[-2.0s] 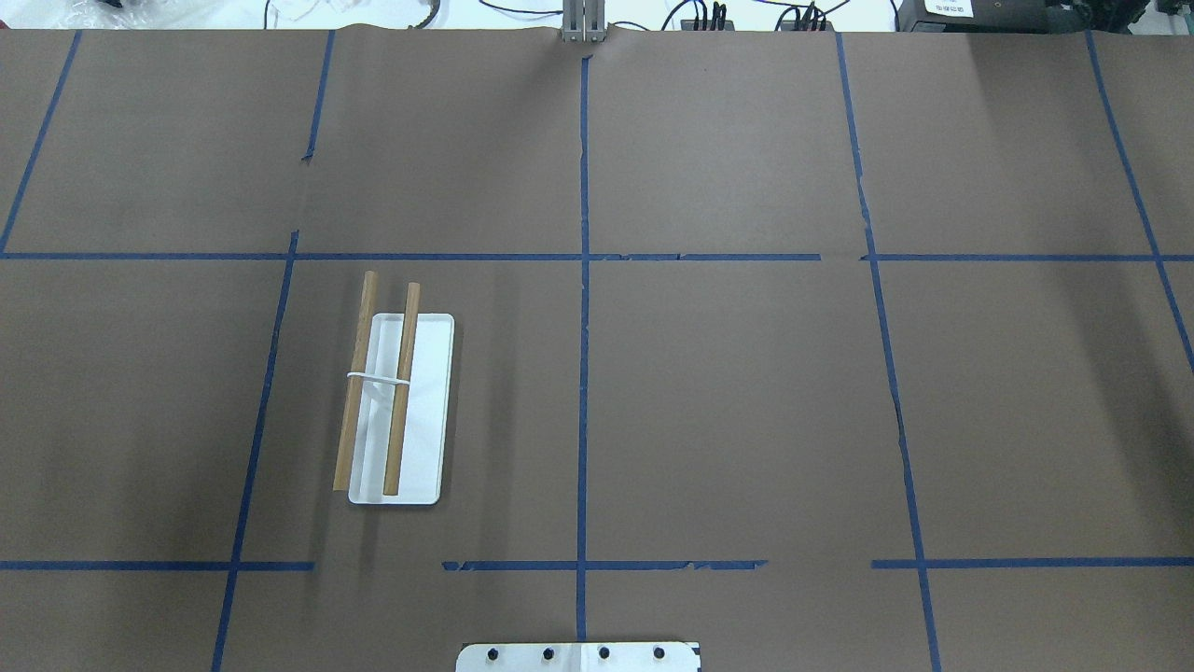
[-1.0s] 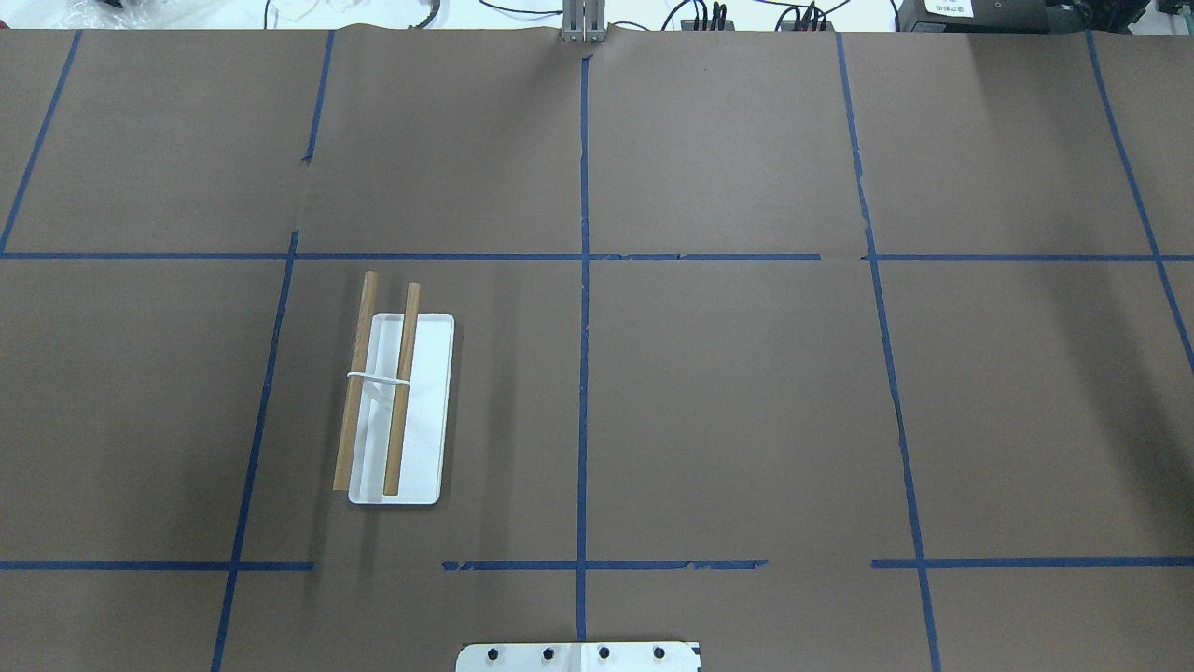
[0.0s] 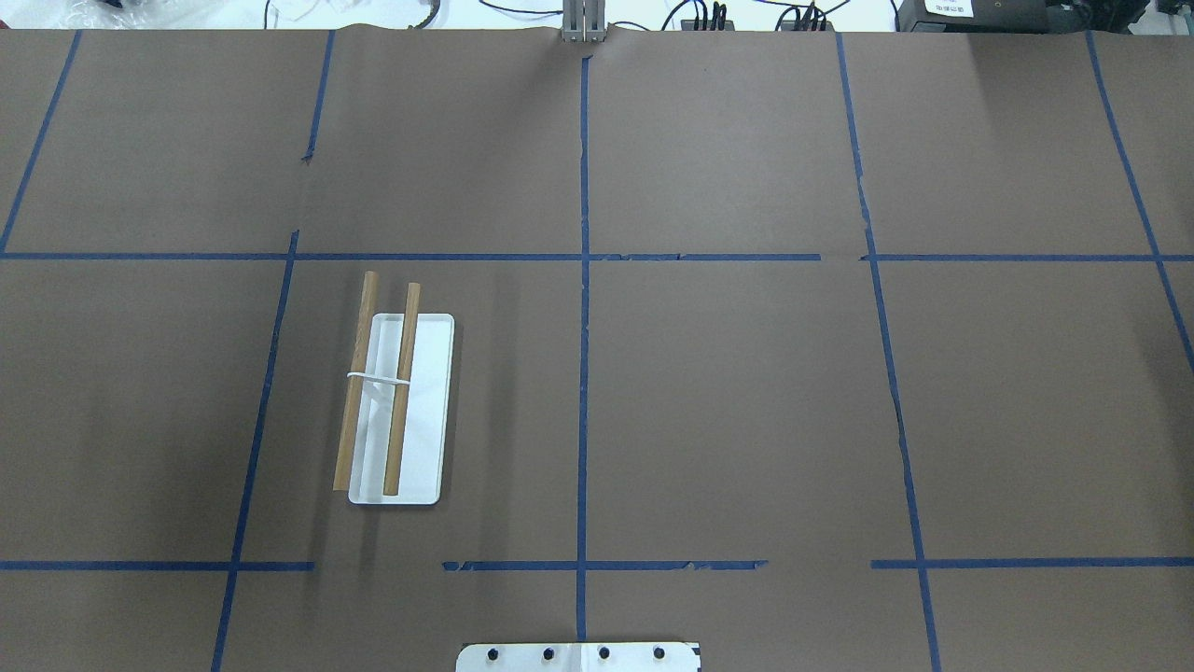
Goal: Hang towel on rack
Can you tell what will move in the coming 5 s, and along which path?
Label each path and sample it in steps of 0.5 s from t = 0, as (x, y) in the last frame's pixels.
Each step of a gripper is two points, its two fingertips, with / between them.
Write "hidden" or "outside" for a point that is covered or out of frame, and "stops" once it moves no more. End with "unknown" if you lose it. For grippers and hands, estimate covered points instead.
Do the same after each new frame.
purple towel: hidden hidden hidden hidden hidden (968, 278) (842, 293) (660, 322) (588, 337) (567, 335) (553, 327)
robot's left gripper: outside outside outside outside outside outside (67, 207)/(119, 195) (341, 237)/(395, 195) (443, 258)/(497, 205) (487, 274)/(539, 218) (517, 289)/(560, 242)
robot's right gripper: outside outside outside outside outside outside (903, 203)/(904, 204) (677, 250)/(678, 251) (583, 268)/(584, 269) (559, 262)/(561, 263) (542, 254)/(544, 255)

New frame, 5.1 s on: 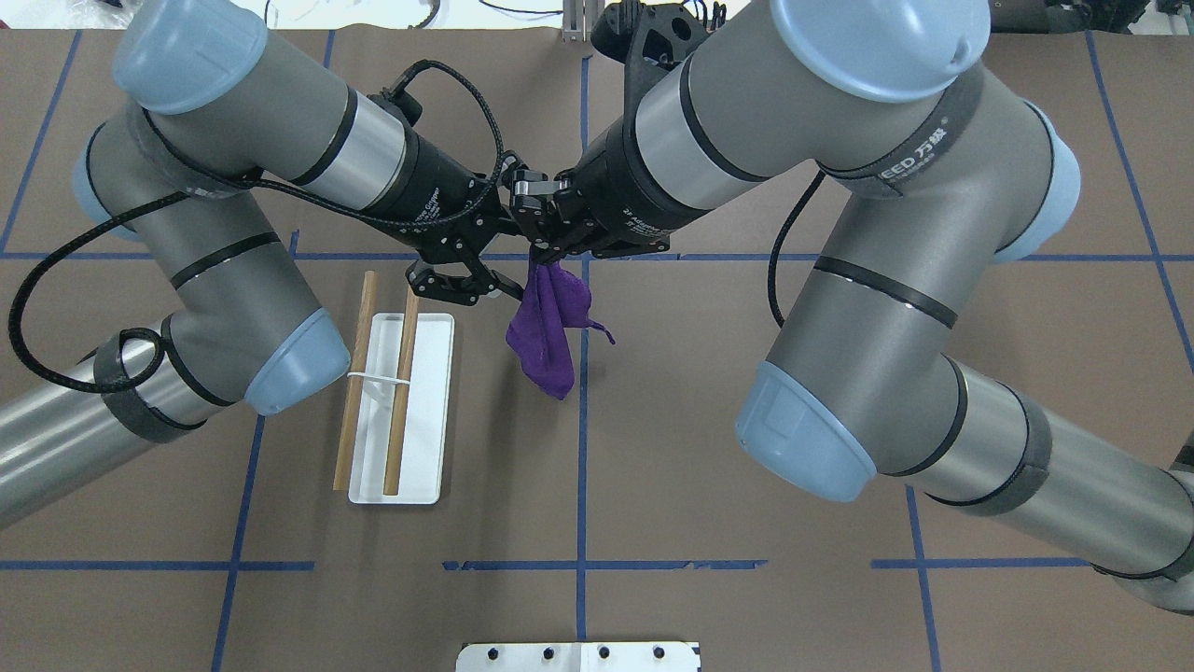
purple towel: (549, 325) (555, 323) (552, 323) (510, 334) (410, 362) (382, 354) (365, 350) (382, 354) (394, 357) stops
robot's left gripper: (524, 293)/(563, 251) (545, 288)/(555, 277) (546, 285)/(548, 284) (495, 306)/(496, 305) (385, 324)/(386, 323) (291, 320)/(292, 320) (281, 317)/(282, 317) (261, 314)/(296, 304) (214, 307)/(274, 290) outside/(59, 275) outside
robot's right gripper: (541, 253)/(542, 254) (542, 253)/(543, 254) (542, 252)/(578, 261) (612, 261)/(700, 282) (659, 260)/(744, 283) (672, 262)/(756, 286) (689, 260)/(772, 284) (713, 265)/(794, 290) (807, 247)/(885, 276) (1058, 255)/(1139, 261) outside

